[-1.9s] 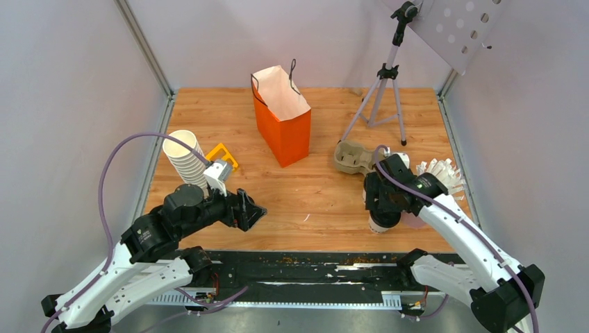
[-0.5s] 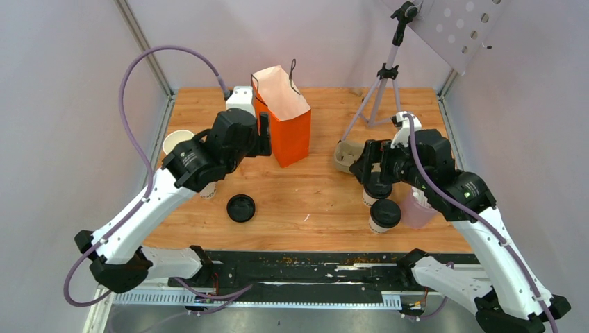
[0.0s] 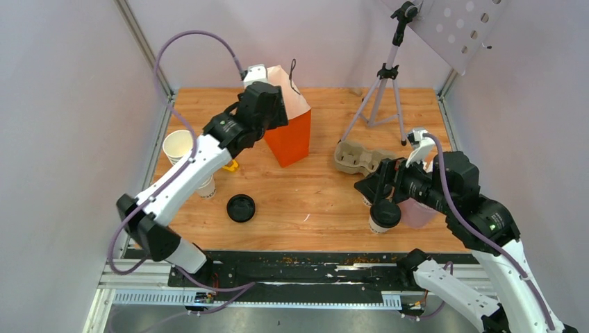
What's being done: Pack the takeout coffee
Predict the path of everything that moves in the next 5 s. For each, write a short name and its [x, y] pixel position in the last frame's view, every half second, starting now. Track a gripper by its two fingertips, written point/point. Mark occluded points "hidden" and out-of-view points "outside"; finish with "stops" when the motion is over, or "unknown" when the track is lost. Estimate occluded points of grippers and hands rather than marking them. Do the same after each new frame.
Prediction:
orange paper bag: [282, 116] [284, 116] [287, 127] [287, 162] [296, 168] [303, 179] stops
brown pulp cup carrier: [365, 160] [365, 160] [365, 160] [365, 160] [365, 160] [365, 160] [365, 160] [365, 160] [365, 160] [368, 155] [371, 128]
robot's left gripper: [262, 115]/[282, 111] [275, 110]/[283, 108] [279, 122]/[279, 122] [269, 158]/[269, 158] [282, 171]/[282, 171] [273, 177]/[280, 180] [254, 169]/[277, 177] [243, 168]/[268, 177] [242, 168]/[267, 176] [241, 168]/[266, 176] [234, 165]/[261, 171]
robot's right gripper: [355, 184]/[380, 177] [357, 202]/[380, 190] [354, 191]/[380, 181] [352, 156]/[381, 153] [363, 142]/[388, 145] [358, 152]/[379, 155] [355, 154]/[375, 157] [358, 156]/[375, 159] [362, 155]/[374, 157] [364, 153]/[375, 154] [365, 125]/[376, 126]

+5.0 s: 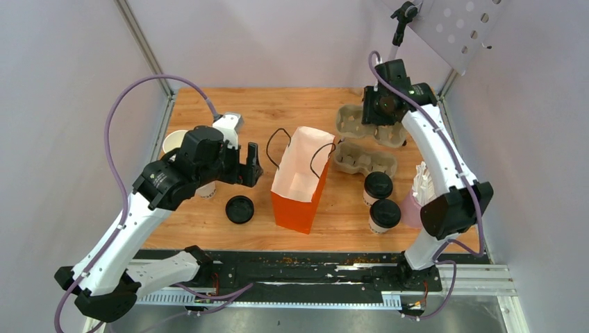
brown pulp cup carrier: [371, 126] [343, 99] [312, 123] [308, 138] [306, 153] [305, 170] [306, 182] [310, 186] [311, 189] stops
robot's left gripper: [235, 164]/[262, 171] [241, 163]/[265, 166] [245, 154]/[264, 154] [261, 149]/[271, 149] [271, 148]/[271, 148] [272, 150]/[272, 150] [272, 152]/[272, 152] [272, 153]/[273, 153] [265, 158]/[281, 160] [258, 183]/[275, 186] [256, 193]/[275, 196]
robot's right gripper: [365, 122]/[376, 122] [340, 91]/[351, 88] [310, 118]/[318, 112] [305, 135]/[311, 127] [305, 150]/[310, 141] [303, 168]/[307, 157] [302, 179]/[305, 168] [304, 182]/[309, 164] [301, 169]/[313, 146] [318, 141]/[337, 120] [322, 148]/[327, 140]

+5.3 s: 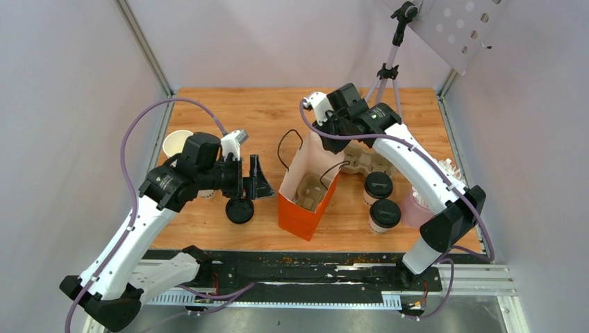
robot's left gripper: [253, 191]/[274, 192] [239, 174]/[263, 175] [250, 182]/[270, 180] [262, 183]/[269, 181] [270, 169]/[271, 169] [243, 165]/[269, 162] [230, 166]/[257, 167] [242, 166]/[265, 168] [243, 170]/[265, 173] stops
robot's right gripper: [325, 147]/[326, 147] [340, 161]/[341, 161] [340, 164]/[340, 164] [340, 167]/[342, 167] [336, 174]/[347, 176] [353, 167]/[383, 166] [363, 187]/[394, 182] [365, 194]/[393, 186] [368, 180]/[395, 174] [365, 180]/[390, 171] [367, 184]/[387, 175]

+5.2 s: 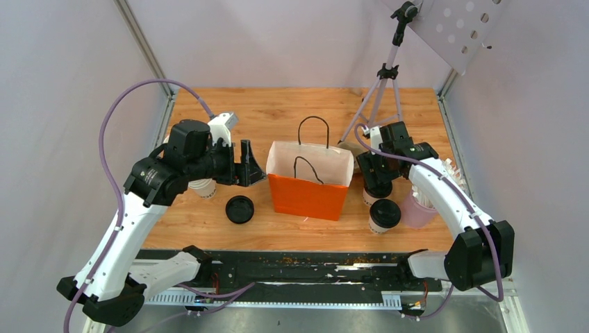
white coffee cup with black lid: [376, 188] [376, 188] [376, 188] [375, 188] [375, 187] [379, 163] [376, 146] [356, 146] [333, 157] [324, 165] [313, 175]
robot's left gripper: [243, 173]/[265, 175] [243, 173]/[265, 175] [243, 172]/[265, 175] [243, 173]/[265, 175] [243, 173]/[265, 175] [247, 173]/[269, 174] [252, 167]/[272, 167] [256, 159]/[273, 160] [263, 158]/[275, 159] [262, 160]/[276, 160] [259, 169]/[273, 170]
robot's right gripper: [367, 183]/[387, 175] [366, 185]/[388, 176] [367, 186]/[389, 177] [366, 186]/[387, 178] [367, 187]/[388, 178] [373, 167]/[396, 160] [381, 142]/[408, 136] [362, 147]/[385, 139] [336, 155]/[357, 143] [322, 174]/[340, 153] [307, 197]/[319, 172]

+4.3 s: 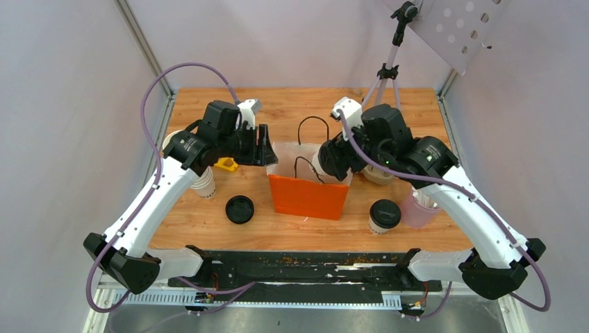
orange paper bag: [309, 180] [308, 181] [306, 188] [303, 192] [304, 189] [305, 189] [305, 191] [303, 191] stops
white coffee cup with black lid: [329, 160] [313, 175] hidden hidden hidden hidden hidden hidden hidden hidden hidden
robot's left gripper: [262, 159]/[277, 160] [261, 165]/[275, 166] [259, 175]/[271, 177] [257, 184]/[267, 186] [265, 180]/[265, 180] [264, 181]/[267, 182] [257, 189]/[267, 192] [261, 190]/[267, 191] [264, 191]/[264, 191] stops
robot's right gripper: [327, 166]/[346, 149] [311, 186]/[325, 163] [303, 203]/[315, 178] [298, 206]/[310, 180] [295, 198]/[307, 173] [301, 200]/[312, 175] [299, 207]/[308, 182] [299, 207]/[306, 181] [297, 201]/[304, 174] [301, 208]/[306, 182] [298, 206]/[303, 181]

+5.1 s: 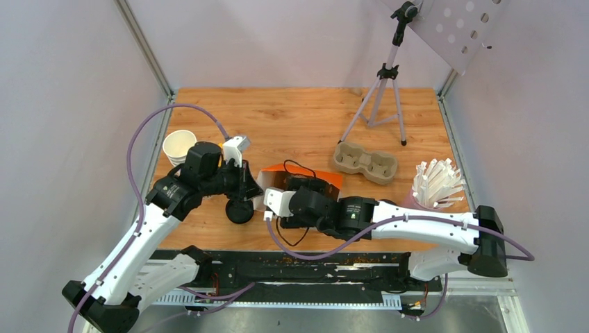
robot's left gripper: [262, 191]/[262, 191] [263, 194]/[263, 194] [265, 197]/[265, 197] [265, 198]/[265, 198] [265, 200]/[265, 200] stops
robot's right gripper: [300, 206]/[305, 182] [308, 206]/[313, 182] [300, 208]/[302, 184] [302, 204]/[304, 180] [316, 206]/[317, 181] [322, 211]/[320, 187] [321, 208]/[320, 185] [319, 201]/[319, 178] stops

